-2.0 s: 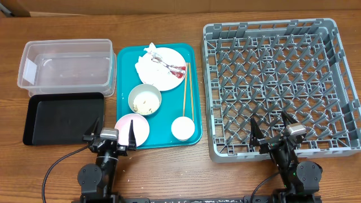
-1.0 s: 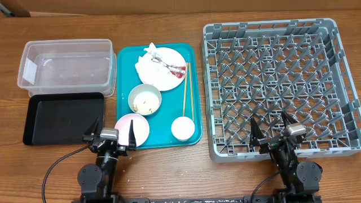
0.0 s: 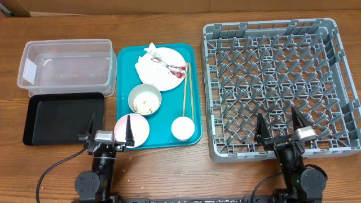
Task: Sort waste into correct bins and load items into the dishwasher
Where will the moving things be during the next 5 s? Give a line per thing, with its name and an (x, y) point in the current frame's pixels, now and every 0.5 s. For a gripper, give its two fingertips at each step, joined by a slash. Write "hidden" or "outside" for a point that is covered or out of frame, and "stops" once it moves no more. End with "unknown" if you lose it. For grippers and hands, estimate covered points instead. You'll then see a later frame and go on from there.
crumpled white napkin: (151, 64) (151, 64) (151, 64) (151, 64) (151, 64) (151, 64) (152, 64) (154, 64) (161, 61) (161, 55) (106, 45)
red and silver wrapper: (171, 68) (171, 68) (171, 68) (171, 68) (171, 68) (171, 68) (171, 69) (172, 70) (167, 72) (164, 68) (111, 64)
robot's left gripper: (95, 113)/(128, 116) (87, 108)/(123, 112) (87, 73)/(124, 81) (118, 54)/(149, 61) (147, 59)/(171, 62) (157, 73)/(180, 66) (157, 71)/(179, 64) (157, 68)/(175, 61) (165, 67)/(165, 67) (161, 60)/(161, 60) (106, 57)/(106, 57)
robot's right gripper: (260, 113)/(292, 106) (268, 112)/(303, 104) (277, 109)/(316, 100) (266, 81)/(299, 75) (249, 79)/(277, 78) (248, 81)/(276, 79) stops

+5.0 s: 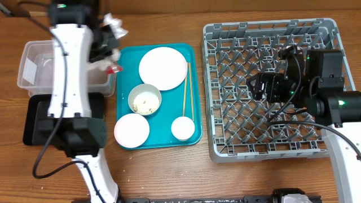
crumpled white napkin: (106, 45) (67, 73) (71, 72) stops
red and silver wrapper: (111, 64) (82, 73) (93, 77) stops
robot's left gripper: (106, 57)/(106, 57) (66, 75)/(80, 63) (65, 64)/(83, 52) (108, 85)/(136, 79) (137, 103)/(159, 103) (151, 101)/(168, 104) (154, 106)/(159, 107) (159, 99)/(163, 100) (156, 104)/(159, 105) (156, 103)/(158, 104) (156, 105)/(156, 105)

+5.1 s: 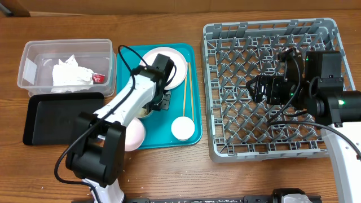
grey bowl: (140, 103) (135, 84) (94, 96) (94, 111) (91, 117) (74, 103) (70, 97) (67, 98) (83, 86) (109, 67) hidden
leftover rice: (141, 105) (135, 88) (93, 101) (89, 117) (86, 127) (76, 127) (74, 126) stops
robot's left gripper: (156, 106)/(156, 106) (156, 85)/(156, 85) (113, 90)/(113, 90) (102, 103)/(102, 103) (91, 109)/(91, 109) (70, 97)/(70, 97) (61, 91)/(61, 91) (57, 92)/(57, 92) (69, 87)/(69, 87) (151, 65)/(151, 65) (161, 96)/(161, 96)

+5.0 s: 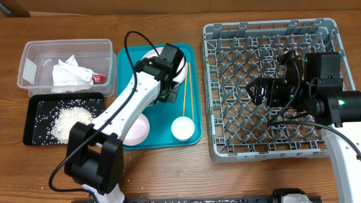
white cup: (183, 129) (183, 129) (183, 129) (183, 129) (183, 129) (183, 129) (184, 124) (184, 103) (193, 92) (191, 86) (191, 85)
robot's left gripper: (162, 95)/(162, 95) (158, 102)/(158, 102) (152, 103)/(163, 106) (152, 96)/(164, 98) (152, 106)/(165, 106) (169, 124)/(183, 124) (174, 129)/(174, 129) (174, 102)/(174, 102) (185, 93)/(185, 93) (185, 89)/(185, 89) (184, 88)/(185, 87)
robot's right gripper: (247, 88)/(274, 88) (247, 88)/(274, 88) (247, 88)/(274, 88) (247, 87)/(274, 86) (247, 87)/(274, 86) (247, 87)/(274, 87) (247, 87)/(274, 86) (231, 88)/(250, 87) (205, 93)/(214, 86) (198, 95)/(202, 84) (194, 96)/(196, 88)

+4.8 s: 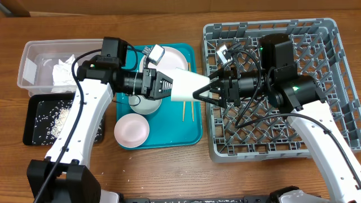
white cup: (190, 86) (193, 82) (219, 106) (237, 127) (230, 132) stops
pink bowl: (131, 130) (131, 130) (131, 130) (131, 130) (131, 130) (131, 130) (131, 130) (131, 130) (136, 130) (146, 130) (169, 112)
robot's left gripper: (185, 88)/(185, 88) (184, 89)/(185, 87) (161, 93)/(173, 90) (142, 97)/(158, 94) (139, 98)/(156, 95) (132, 94)/(149, 91) (87, 83)/(109, 75) (81, 85)/(110, 74) stops
robot's right gripper: (195, 95)/(197, 87) (202, 89)/(206, 83) (239, 98)/(253, 101) (233, 129)/(250, 130) (224, 131)/(247, 132) (207, 110)/(229, 111) (155, 128)/(173, 124) (147, 135)/(161, 132) (151, 133)/(156, 132) (162, 136)/(162, 136) (178, 129)/(179, 129)

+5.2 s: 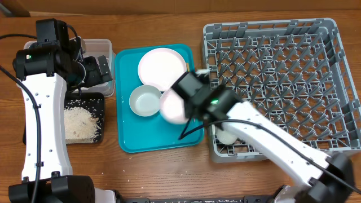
grey bowl: (146, 100) (146, 100) (146, 100) (146, 100) (146, 100) (146, 100) (146, 100) (146, 100) (146, 100) (148, 102) (159, 107)
pink bowl: (178, 105) (225, 29) (236, 32) (226, 38) (230, 38) (223, 50) (219, 58) stops
robot's right gripper: (199, 105)/(199, 105) (246, 43)/(246, 43) (249, 41)/(249, 41) (239, 45)/(239, 45) (245, 45)/(245, 45) (223, 56)/(230, 55) (208, 50)/(224, 48) (171, 82)/(188, 78) (165, 95)/(178, 95) (163, 105)/(169, 106) (180, 105)/(180, 105)

